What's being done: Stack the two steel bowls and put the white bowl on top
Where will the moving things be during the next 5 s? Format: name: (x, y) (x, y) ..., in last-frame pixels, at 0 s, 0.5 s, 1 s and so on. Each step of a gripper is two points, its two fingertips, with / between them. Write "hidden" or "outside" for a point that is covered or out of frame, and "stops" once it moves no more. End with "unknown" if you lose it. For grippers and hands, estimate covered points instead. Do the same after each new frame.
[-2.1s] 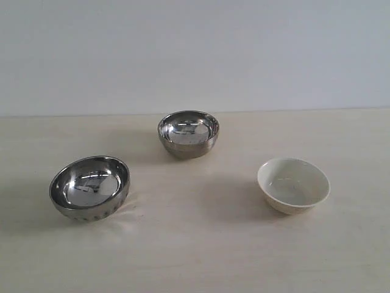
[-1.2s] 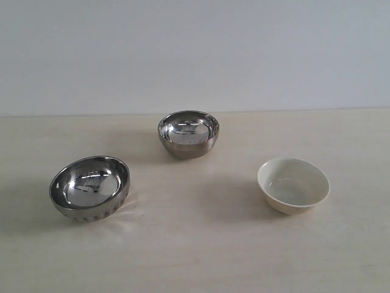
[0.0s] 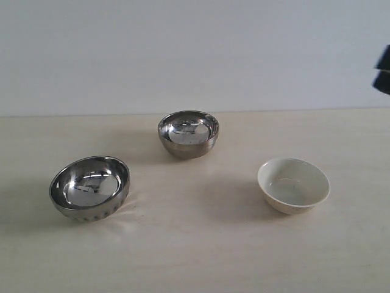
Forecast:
smooth steel bowl: (188, 134) (188, 134) (188, 134) (188, 134) (187, 137) (186, 135) (185, 126) (189, 147) (194, 181) (194, 191) (193, 188)
robot's right gripper: (377, 74)/(377, 74) (227, 90)/(240, 92) (213, 102)/(233, 102) (211, 128)/(229, 127) (207, 139)/(225, 138) (212, 139)/(214, 139) (212, 100)/(214, 100) (216, 148)/(218, 148) (223, 174)/(224, 174) (222, 185)/(224, 185) (221, 185)/(223, 185)

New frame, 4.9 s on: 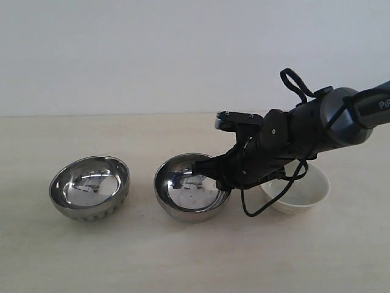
dimpled steel bowl: (90, 188) (90, 188) (90, 188) (90, 188) (90, 188) (90, 188) (90, 188) (90, 188) (93, 190) (112, 161) (140, 110)
robot's right gripper: (221, 184)/(223, 184) (213, 187)/(231, 187) (218, 120)/(238, 119) (187, 128)/(208, 122) (120, 180)/(140, 167) (101, 209)/(114, 189) (87, 217)/(97, 193) (58, 231)/(68, 207) (70, 244)/(77, 222) (99, 220)/(99, 219) (110, 142)/(110, 141)

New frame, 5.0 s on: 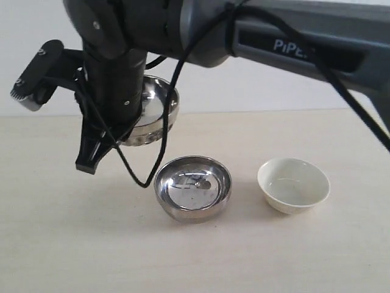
dimpled steel bowl: (140, 110) (160, 123) (181, 145) (190, 163) (191, 172) (202, 168) (206, 168) (199, 175) (196, 185) stops
robot's right gripper: (110, 142)/(110, 141) (128, 153)/(128, 152) (151, 163)/(152, 162) (161, 192)/(162, 192) (157, 193)/(158, 192) (161, 192)/(162, 192) (172, 183)/(173, 182) (167, 193)/(167, 192) (161, 201)/(166, 196) (162, 202)/(166, 198) (166, 202)/(168, 200)

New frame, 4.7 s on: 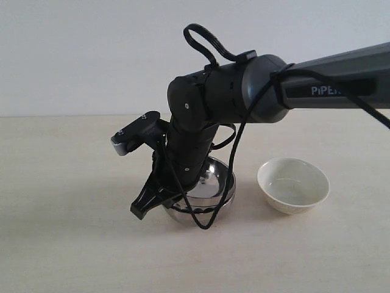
smooth steel bowl: (197, 192) (197, 191) (197, 191) (197, 191) (197, 191) (197, 191) (197, 191) (196, 191) (204, 191) (206, 192) (207, 192)
dimpled steel bowl: (198, 186) (198, 184) (197, 184) (196, 184) (196, 184) (196, 184) (197, 183) (196, 183) (204, 183) (206, 183) (207, 184)
robot's right gripper: (165, 202)/(166, 202) (159, 210)/(176, 191) (159, 177)/(167, 169) (159, 191)/(167, 184) (164, 189)/(164, 189) (167, 204)/(167, 204) (161, 200)/(170, 191) (156, 201)/(171, 188) (173, 204)/(173, 203) (172, 212)/(186, 197) (187, 156)/(207, 140)

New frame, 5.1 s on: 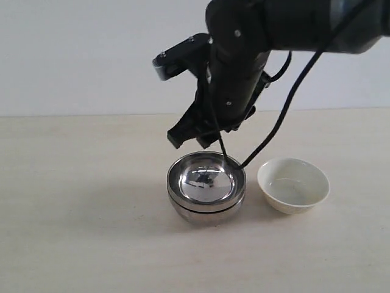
white bowl: (293, 186) (293, 186) (293, 186) (293, 186) (290, 186) (289, 184) (297, 164) (273, 131) (229, 128) (210, 146) (206, 160)
robot's right gripper: (202, 142)/(224, 127) (301, 152)/(327, 145) (317, 162)/(343, 158) (311, 178)/(335, 174) (306, 189)/(328, 186) (314, 186)/(318, 185) (328, 154)/(329, 154) (302, 121)/(302, 121) (249, 115)/(249, 115) (239, 141)/(240, 141) (231, 157)/(232, 157)

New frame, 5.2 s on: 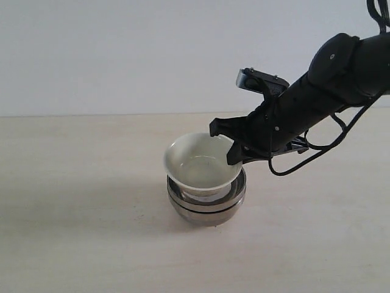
white bowl: (203, 164) (207, 181) (207, 181) (207, 182) stops
robot's right gripper: (231, 159)/(231, 159) (224, 162)/(239, 164) (239, 158)/(240, 158) (243, 174)/(244, 174) (245, 157)/(246, 157) (280, 132)/(281, 132) (316, 152)/(316, 152) (316, 152)/(316, 152) outside outside outside

